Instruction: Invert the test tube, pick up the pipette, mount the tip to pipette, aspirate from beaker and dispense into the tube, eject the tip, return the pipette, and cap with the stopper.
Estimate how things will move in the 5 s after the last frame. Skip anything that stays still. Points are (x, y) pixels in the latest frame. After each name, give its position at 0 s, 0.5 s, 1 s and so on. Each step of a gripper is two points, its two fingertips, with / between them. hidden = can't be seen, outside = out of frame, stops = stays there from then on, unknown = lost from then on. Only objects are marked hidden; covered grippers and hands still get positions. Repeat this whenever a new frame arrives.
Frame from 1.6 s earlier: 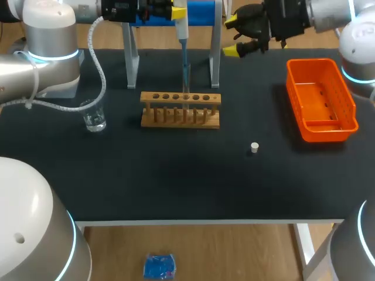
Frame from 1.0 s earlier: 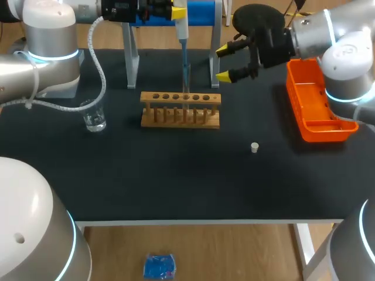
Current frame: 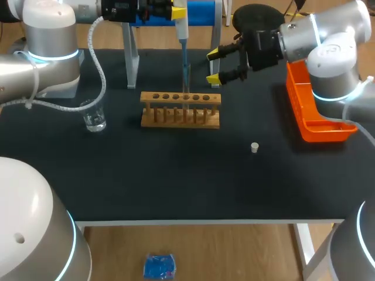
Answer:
white and blue pipette: (182, 18) (182, 17) (182, 16) (183, 14) (185, 8) (187, 3) (186, 1) (165, 12) (164, 42) (174, 73) (179, 86)
translucent blue pipette tip: (186, 76) (186, 75) (186, 75) (187, 73) (187, 67) (187, 60) (183, 51) (164, 67) (164, 98) (176, 124) (184, 134)
robot's left gripper: (185, 6)/(186, 10) (185, 6)/(186, 10) (185, 6)/(186, 10) (186, 3)/(187, 8) outside outside outside outside (169, 29)/(169, 35) (178, 61)/(179, 67) (181, 71)/(184, 78)

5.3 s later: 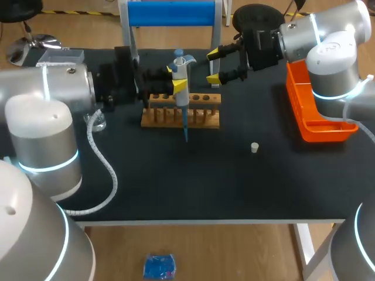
white and blue pipette: (182, 88) (186, 87) (189, 88) stops
robot's left gripper: (184, 74)/(187, 81) (190, 73)/(193, 80) (195, 74)/(197, 81) stops
robot's right gripper: (205, 80)/(206, 60) (205, 80)/(206, 60) (205, 80)/(206, 60) (205, 80)/(206, 60) (217, 83)/(214, 61) (226, 110)/(217, 85) (211, 112)/(200, 91) (194, 108)/(186, 87) (184, 107)/(179, 84) (182, 106)/(176, 83) (181, 103)/(175, 80)

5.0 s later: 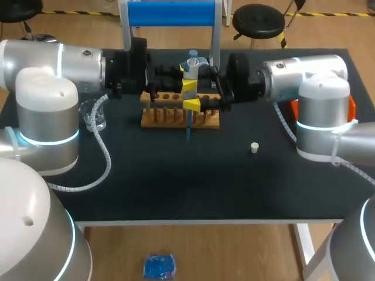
white and blue pipette: (191, 88) (190, 87) (190, 87) (195, 87) (238, 60) (288, 47) (326, 50) (348, 54) stops
translucent blue pipette tip: (189, 135) (187, 135) (189, 135) (196, 133) (234, 109) (278, 98) (309, 101) (329, 105) stops
robot's left gripper: (195, 75)/(197, 82) (195, 74)/(196, 81) (195, 74)/(196, 81) (193, 66)/(198, 90) stops
robot's right gripper: (181, 103)/(175, 80) (178, 94)/(177, 88) (179, 95)/(177, 88) (184, 93)/(183, 86) (227, 69)/(226, 63) (282, 52)/(280, 46) (326, 54)/(324, 49) (335, 60)/(333, 55) stops

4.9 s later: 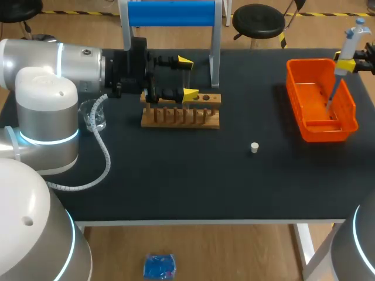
robot's left gripper: (193, 66)/(198, 91) (193, 66)/(198, 91) (193, 66)/(198, 91) (193, 66)/(198, 91) (193, 66)/(198, 91) (193, 66)/(198, 91) (208, 41)/(215, 66) outside/(271, 17) outside/(310, 20) (308, 2)/(320, 22) (318, 10)/(330, 30)

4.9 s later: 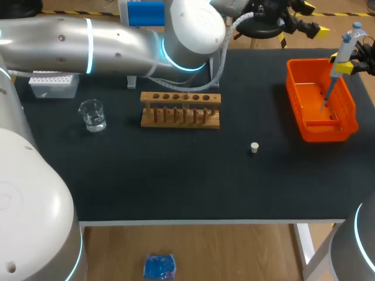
robot's left gripper: (316, 10)/(328, 30) (330, 15)/(335, 23) (352, 22)/(352, 22) (347, 27)/(347, 27) (348, 25)/(348, 25) (352, 26)/(352, 26) (352, 31)/(352, 31) (351, 33)/(351, 33) (349, 37)/(349, 37) (350, 30)/(350, 30) (334, 18)/(342, 32)

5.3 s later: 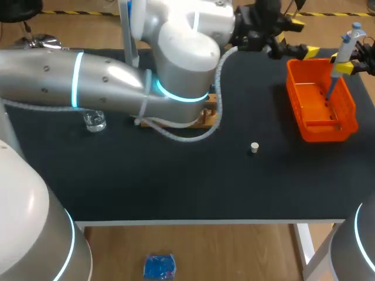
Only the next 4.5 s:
robot's left gripper: (305, 28)/(317, 49) (292, 28)/(305, 50) (278, 36)/(286, 59) (250, 51)/(255, 75) (233, 79)/(242, 103) (219, 88)/(233, 112) (215, 86)/(227, 109) (208, 83)/(219, 106) (204, 82)/(215, 105) (202, 80)/(213, 103)

